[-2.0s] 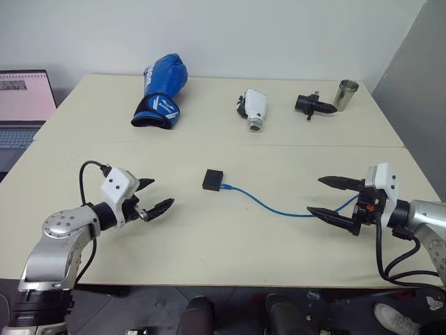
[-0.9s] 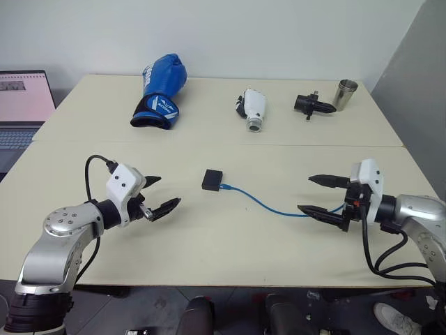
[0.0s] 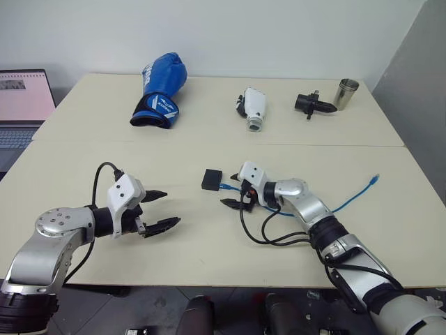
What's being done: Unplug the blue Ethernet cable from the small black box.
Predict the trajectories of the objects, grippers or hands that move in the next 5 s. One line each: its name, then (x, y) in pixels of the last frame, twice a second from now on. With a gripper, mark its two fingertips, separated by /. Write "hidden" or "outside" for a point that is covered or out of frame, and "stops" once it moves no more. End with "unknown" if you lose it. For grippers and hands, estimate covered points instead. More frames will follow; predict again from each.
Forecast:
small black box: (213, 180) (213, 180) (217, 177) (206, 182) (206, 186) (205, 190) (204, 194) stops
left gripper: (168, 194)/(181, 218) (164, 193)/(178, 217) (181, 196)/(190, 207) (199, 188)/(207, 193) (202, 190)/(209, 195) (204, 193)/(210, 198) (206, 195)/(211, 200) stops
right gripper: (230, 177)/(220, 200) (222, 184)/(220, 188) (230, 179)/(230, 185) (222, 184)/(222, 191) (223, 187)/(224, 197) (223, 191)/(224, 202) (222, 194)/(224, 207) (225, 192)/(224, 210) (226, 191)/(221, 208) (224, 191)/(218, 207) (222, 192)/(218, 207)

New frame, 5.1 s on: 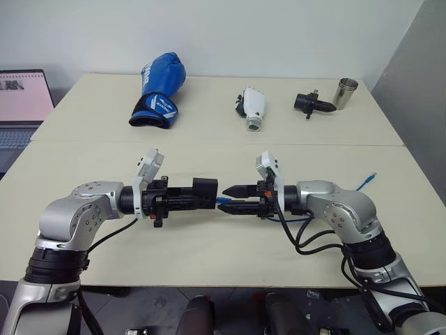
blue Ethernet cable: (299, 220) (299, 221) (298, 223) (298, 224) (297, 225) stops
right gripper: (222, 193)/(217, 207) (222, 196)/(219, 208) (224, 197)/(221, 211) (222, 198)/(219, 212) (220, 199)/(216, 211) (219, 197)/(217, 207) (221, 200)/(219, 208) (223, 203)/(221, 208) stops

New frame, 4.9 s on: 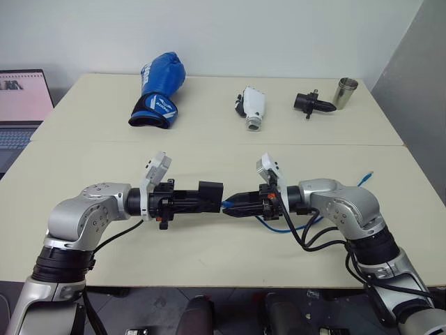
right gripper: (225, 201)/(222, 211) (224, 202)/(220, 212) (224, 200)/(222, 207) (225, 200)/(223, 208) (226, 202)/(223, 208) (229, 205)/(226, 211) (237, 204)/(235, 210) (236, 200)/(234, 210) (226, 199)/(223, 210) (223, 198)/(220, 209) (222, 202)/(220, 207)

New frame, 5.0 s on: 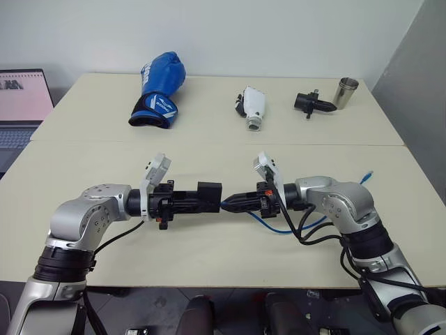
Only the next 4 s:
small black box: (209, 198) (210, 200) (199, 191) (210, 181) (191, 171) (166, 163) (165, 164) stops
blue Ethernet cable: (298, 230) (299, 230) (311, 237) (333, 208) stops
left gripper: (212, 198)/(215, 206) (213, 200)/(215, 208) (201, 191)/(204, 200) (213, 181)/(216, 188) (191, 169)/(198, 176) (163, 160)/(174, 165) (156, 166)/(171, 173) (149, 172)/(168, 181) (144, 179)/(164, 192)
right gripper: (222, 202)/(220, 207) (224, 204)/(222, 209) (247, 195)/(245, 199) (288, 136)/(286, 141) (264, 149)/(264, 166) (241, 161)/(231, 184) (249, 166)/(239, 187) (257, 170)/(246, 191) (276, 175)/(266, 197)

